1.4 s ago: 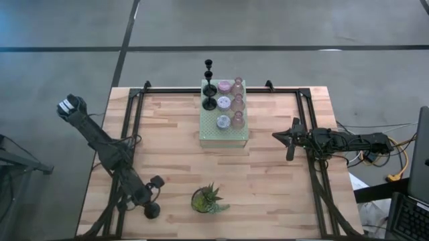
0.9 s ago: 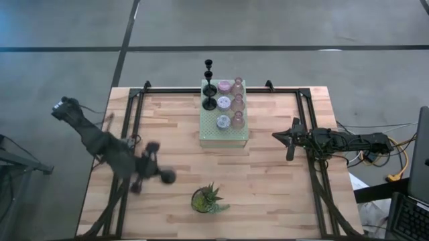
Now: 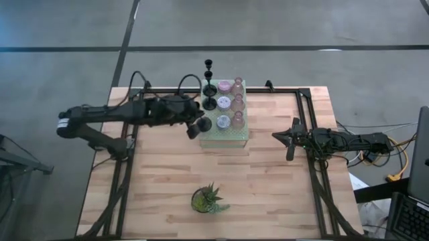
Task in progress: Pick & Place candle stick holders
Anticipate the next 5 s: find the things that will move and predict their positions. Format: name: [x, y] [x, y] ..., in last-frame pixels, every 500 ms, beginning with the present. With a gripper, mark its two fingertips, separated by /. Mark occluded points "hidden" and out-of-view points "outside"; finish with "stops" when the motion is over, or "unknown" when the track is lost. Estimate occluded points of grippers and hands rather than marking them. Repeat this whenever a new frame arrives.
robot's left gripper: [203, 111]/[203, 111] [208, 105]/[208, 105] [210, 105]/[210, 106] [210, 106]/[211, 106] [211, 106]/[212, 108] [211, 105]/[213, 109] [206, 105]/[208, 112] [192, 109]/[194, 116] [183, 120]/[183, 121] [180, 129]/[180, 130] [172, 136]/[172, 137]

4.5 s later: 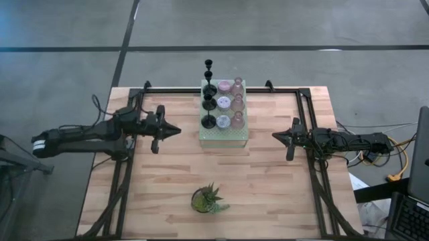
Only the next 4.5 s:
robot's left gripper: [180, 129]/[180, 130] [172, 136]/[172, 137] stops
robot's right gripper: [272, 135]/[272, 135] [272, 135]/[272, 135] [272, 135]/[272, 135] [272, 135]/[272, 135] [272, 135]/[272, 135] [272, 146]/[272, 146] [271, 141]/[271, 141] stops

